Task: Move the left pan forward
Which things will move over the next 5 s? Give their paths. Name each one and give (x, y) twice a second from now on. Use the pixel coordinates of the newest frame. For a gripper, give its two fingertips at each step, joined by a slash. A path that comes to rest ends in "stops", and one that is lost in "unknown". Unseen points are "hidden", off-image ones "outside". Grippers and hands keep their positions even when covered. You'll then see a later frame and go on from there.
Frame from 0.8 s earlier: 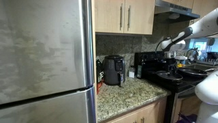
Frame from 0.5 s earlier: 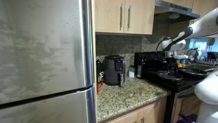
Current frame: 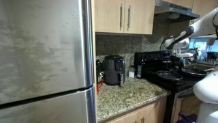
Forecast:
black frying pan: (170, 76) (170, 76) (170, 76) (170, 76) (170, 76) (169, 75) (168, 75) (167, 74) (164, 72) (162, 72) (156, 70)
gripper: (181, 72)/(173, 73) (187, 75)/(178, 75) (193, 77)/(182, 77) (189, 78)/(179, 78) (184, 82)/(176, 82) (183, 85)/(176, 85) (180, 84)/(178, 84) (173, 80)/(172, 80) (171, 76)/(169, 76) (169, 76)/(167, 76) (161, 74)/(160, 74)

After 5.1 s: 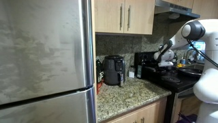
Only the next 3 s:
gripper: (160, 74)/(159, 74) (161, 77)/(159, 77) (159, 76)/(158, 76) (159, 75)/(158, 76) (159, 75)/(158, 76) (160, 74)/(155, 74) (172, 68)/(164, 68)

